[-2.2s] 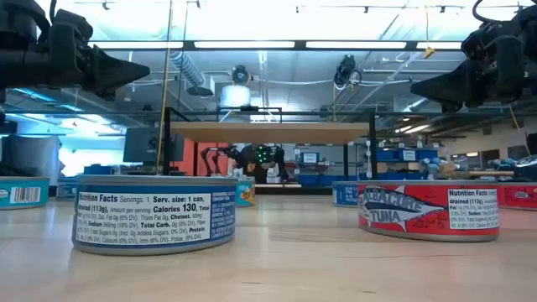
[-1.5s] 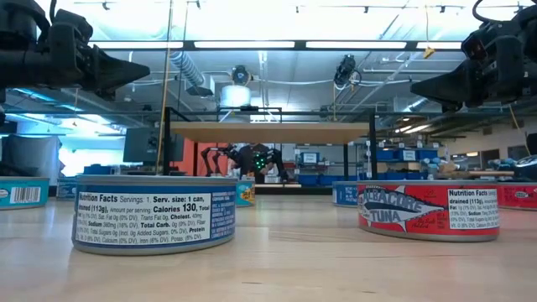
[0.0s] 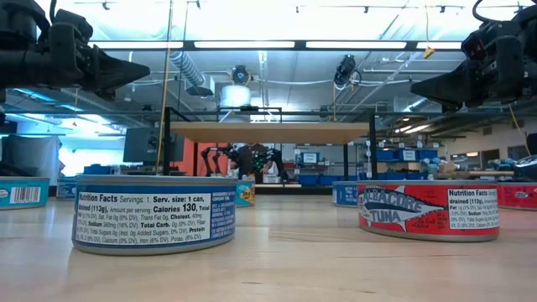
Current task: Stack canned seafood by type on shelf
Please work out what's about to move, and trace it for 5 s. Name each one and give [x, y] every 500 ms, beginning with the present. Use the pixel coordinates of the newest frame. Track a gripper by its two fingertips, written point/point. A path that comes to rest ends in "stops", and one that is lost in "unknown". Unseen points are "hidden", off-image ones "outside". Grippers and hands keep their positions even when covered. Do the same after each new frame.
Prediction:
robot's left gripper: [149, 72]/[149, 71] [149, 72]/[149, 71] [149, 72]/[149, 71] [149, 72]/[149, 71] [149, 72]/[149, 71] [147, 52]/[147, 52] [147, 47]/[146, 47] [152, 40]/[151, 38] [157, 47]/[156, 46] [163, 51]/[162, 50] [169, 57]/[169, 57]

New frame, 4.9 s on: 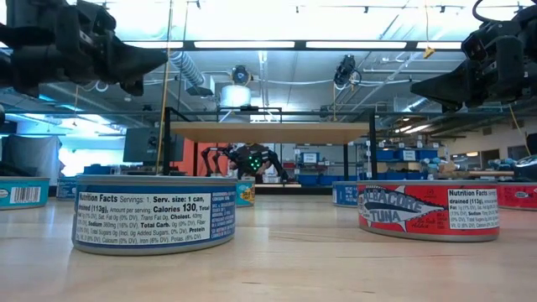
robot's left gripper: [168, 56]/[167, 55] [176, 74]/[176, 73] [179, 96]/[179, 96] [189, 98]/[188, 98] [229, 96]/[229, 96] [267, 103]/[266, 103] [329, 120]/[329, 120] [334, 131]/[334, 131] [282, 139]/[282, 139] [220, 168]/[217, 168] [221, 186]/[217, 188]

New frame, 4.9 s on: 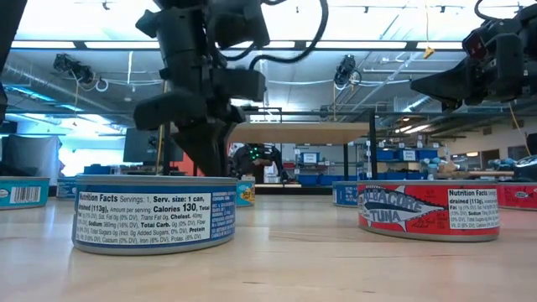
teal seafood can: [224, 194] [225, 194] [223, 191] [226, 168] [234, 159] [243, 156] [250, 166] [255, 180] [259, 198] [265, 197] [269, 197]
robot's left gripper: [222, 183]/[218, 185] [219, 189]/[216, 191] [212, 185]/[212, 185] [222, 141]/[222, 141] [236, 86]/[236, 86] [242, 107]/[242, 107] [248, 124]/[248, 124] [253, 138]/[251, 132] [248, 162]/[245, 159] [241, 184]/[234, 185] [243, 191]/[235, 194]

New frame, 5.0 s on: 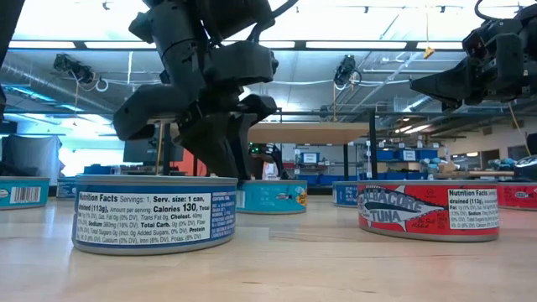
teal seafood can: [269, 197] [248, 195] [258, 165] [269, 162] [280, 169] [290, 195] [293, 194] [296, 194] [294, 193] [284, 190] [296, 155]
robot's left gripper: [243, 191]/[235, 194] [229, 179]/[229, 179] [251, 126]/[251, 126] [265, 110]/[265, 110] [264, 135]/[263, 134] [271, 162]/[269, 157] [275, 184]/[270, 188] [280, 174]/[274, 181] [275, 182]/[267, 191] [268, 188]/[267, 188] [287, 85]/[286, 85]

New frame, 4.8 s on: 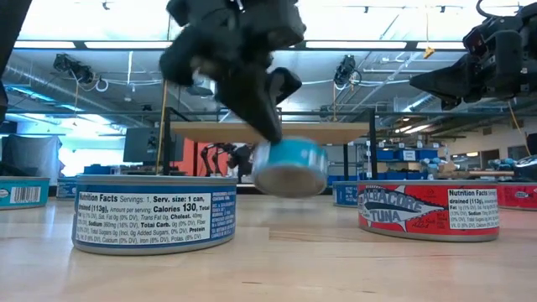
teal seafood can: [289, 168] [305, 135] [281, 169] [284, 170] [284, 170] [285, 170] [286, 170] [286, 170] [284, 171] [287, 151] [296, 117]
robot's left gripper: [278, 140]/[278, 140] [292, 87]/[291, 86] [281, 117]/[281, 117] [285, 132]/[284, 130] [288, 141]/[283, 123] [305, 122]/[296, 92] [298, 114]/[283, 97] [295, 120]/[286, 101] [296, 138]/[288, 126] [289, 155]/[281, 147] [293, 123]/[289, 121]

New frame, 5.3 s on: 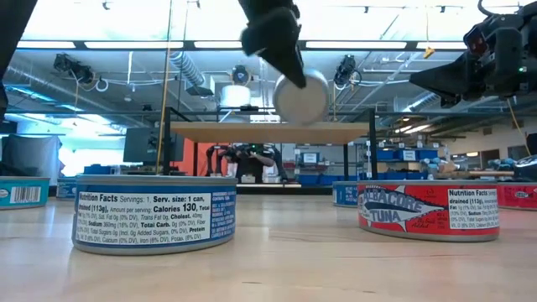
teal seafood can: [301, 97] [313, 99] [317, 108] [317, 113] [315, 115] [315, 112] [321, 111] [323, 112] [325, 114] [326, 116] [326, 122]
robot's left gripper: [303, 79]/[303, 85] [315, 79]/[319, 86] [317, 101]/[319, 109] [316, 102]/[318, 110] [313, 105]/[315, 112] [316, 99]/[318, 106] [319, 95]/[323, 100] [322, 100]/[326, 107] [322, 101]/[326, 109] [327, 105]/[330, 112] [328, 104]/[332, 108]

